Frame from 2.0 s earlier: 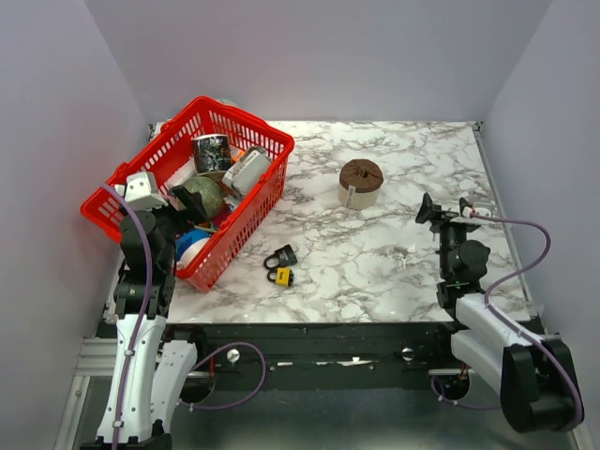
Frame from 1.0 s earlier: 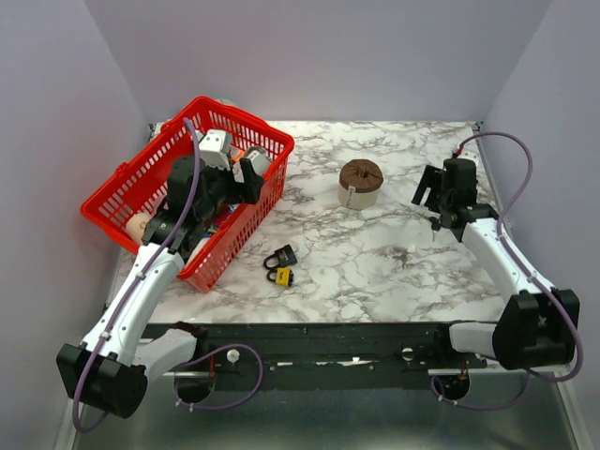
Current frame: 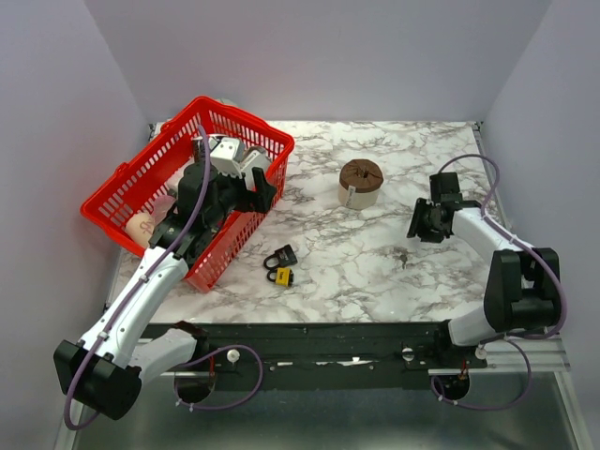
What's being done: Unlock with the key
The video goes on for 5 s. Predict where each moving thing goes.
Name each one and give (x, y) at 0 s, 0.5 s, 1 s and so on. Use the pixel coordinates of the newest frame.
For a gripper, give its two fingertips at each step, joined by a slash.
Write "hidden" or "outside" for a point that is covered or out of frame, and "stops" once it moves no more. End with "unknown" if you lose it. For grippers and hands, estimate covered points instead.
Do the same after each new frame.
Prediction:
small silver keys: (402, 258) (402, 258) (401, 255) (393, 244) (356, 232) (357, 233) (379, 260) (382, 267) hidden hidden hidden
robot's left gripper: (245, 181)/(275, 187) (245, 181)/(275, 187) (246, 181)/(276, 188) (259, 185)/(288, 196) (293, 199)/(314, 219) (301, 207)/(322, 228) (291, 205)/(316, 224) (252, 184)/(281, 192) (226, 181)/(258, 184) stops
robot's right gripper: (408, 236)/(421, 239) (403, 248)/(412, 250) (407, 254)/(407, 254) (397, 244)/(397, 244) (360, 225)/(360, 225) (364, 226)/(364, 226) (383, 255)/(386, 256) (354, 248)/(373, 242) (295, 277)/(305, 259) (288, 286)/(296, 268) (282, 285)/(290, 266)

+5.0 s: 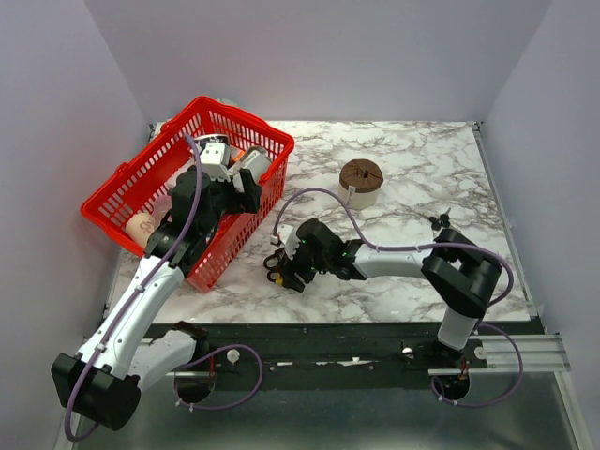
yellow padlock: (280, 277) (284, 278) (290, 277) (314, 244) (328, 224) (326, 223) (314, 220) (302, 217) stops
robot's left gripper: (228, 183)/(260, 186) (228, 183)/(260, 186) (229, 183)/(261, 186) (285, 184)/(305, 199) (313, 206)/(327, 219) (329, 226)/(333, 230) (316, 220)/(320, 224) (298, 211)/(303, 217) stops
robot's right gripper: (282, 285)/(291, 267) (281, 288)/(289, 269) (292, 283)/(300, 269) (313, 242)/(326, 228) (322, 233)/(336, 219) (321, 237)/(334, 222) (322, 236)/(346, 216) (322, 214)/(335, 209) (313, 216)/(321, 218) (312, 217)/(319, 219) (308, 219)/(318, 223)

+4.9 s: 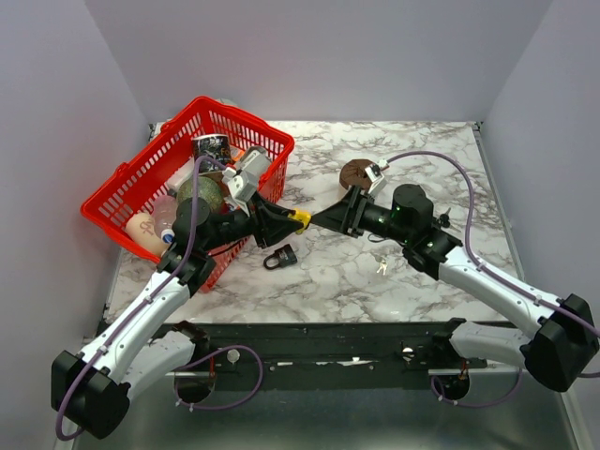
robot's right gripper: (310, 218)/(318, 222) (304, 226)/(316, 230) (314, 226)/(325, 230) (315, 225)/(326, 228) (312, 226)/(323, 230) (311, 231)/(319, 232) (306, 239)/(313, 239) (301, 244)/(309, 243) (314, 228)/(321, 226) (312, 221)/(316, 220) (300, 232)/(303, 231)

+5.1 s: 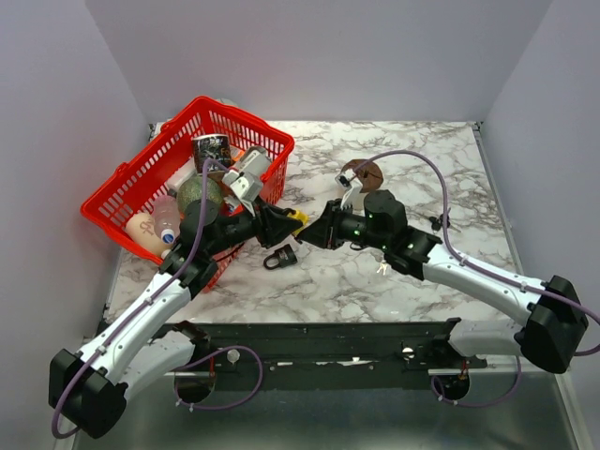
yellow padlock: (296, 220) (295, 216) (293, 212) (292, 210) (294, 213) (298, 216) (303, 219) (308, 222) (311, 222) (312, 221) (315, 227)
robot's left gripper: (296, 214)/(301, 219) (292, 210)/(298, 216) (293, 209)/(298, 213) (296, 208)/(302, 211) (296, 207)/(302, 210) (293, 214)/(299, 217) (306, 219)/(311, 223) (312, 221)/(316, 223) (313, 221)/(317, 223) (314, 218)/(318, 220) (310, 221)/(322, 225)
robot's right gripper: (297, 236)/(300, 235) (287, 243)/(290, 242) (281, 235)/(283, 234) (275, 232)/(278, 230) (274, 233)/(286, 227) (301, 240)/(323, 221) (306, 255)/(328, 228) (297, 242)/(322, 218) (294, 237)/(317, 219) (295, 231)/(312, 219) (299, 238)/(316, 229)

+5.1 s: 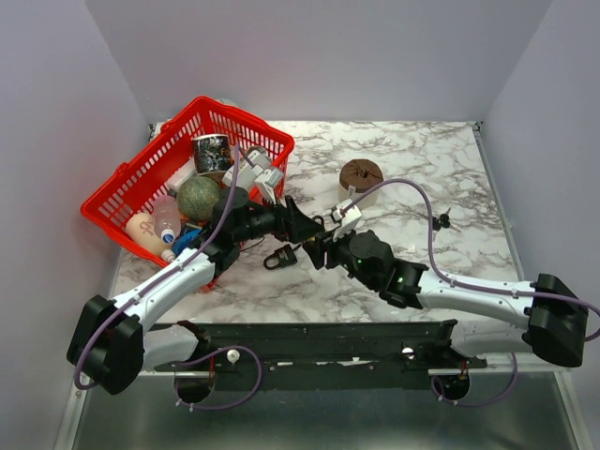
yellow padlock: (316, 231) (329, 244) hidden hidden hidden (321, 246) stops
small silver keys: hidden hidden hidden (382, 267) (382, 267) (382, 267) (382, 267) (382, 267) (372, 260) (357, 248) (341, 236)
robot's left gripper: (309, 220)/(324, 226) (289, 203)/(311, 213) (273, 193)/(298, 205) (272, 193)/(298, 206) (272, 195)/(298, 207) (270, 188)/(297, 201) (265, 172)/(294, 181) (267, 176)/(295, 184) (265, 175)/(294, 183) (284, 179)/(308, 194) (317, 203)/(329, 226)
robot's right gripper: (304, 243)/(320, 234) (321, 256)/(337, 249) (315, 255)/(330, 250) (312, 255)/(327, 250) (311, 255)/(333, 249) (334, 247)/(358, 242) (374, 249)/(394, 246) (380, 255)/(393, 250) (381, 261)/(383, 260) (364, 247)/(364, 247) (347, 232)/(347, 232)

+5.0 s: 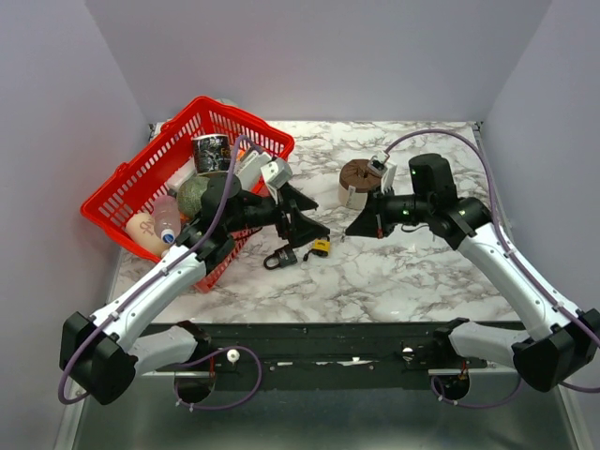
small silver keys: (340, 235) (338, 234) (337, 233) (339, 234) (342, 237) (344, 251) (345, 267) (344, 272) (340, 265) (337, 251) (337, 245)
robot's left gripper: (318, 205)/(330, 228) (333, 224)/(339, 243) (338, 232)/(342, 243) (340, 233)/(342, 241) (341, 236)/(341, 236) (341, 252)/(341, 252) (343, 270)/(343, 270) (343, 272)/(343, 272) (335, 257)/(343, 278) (319, 222)/(336, 242) (326, 226)/(334, 232)
robot's right gripper: (347, 231)/(347, 231) (344, 228)/(344, 228) (343, 226)/(343, 226) (342, 225)/(342, 225) (343, 227)/(343, 227) (350, 239)/(354, 236) (348, 258)/(354, 247) (343, 268)/(346, 262) (343, 266)/(343, 266) (338, 243)/(338, 243) (341, 236)/(341, 236)

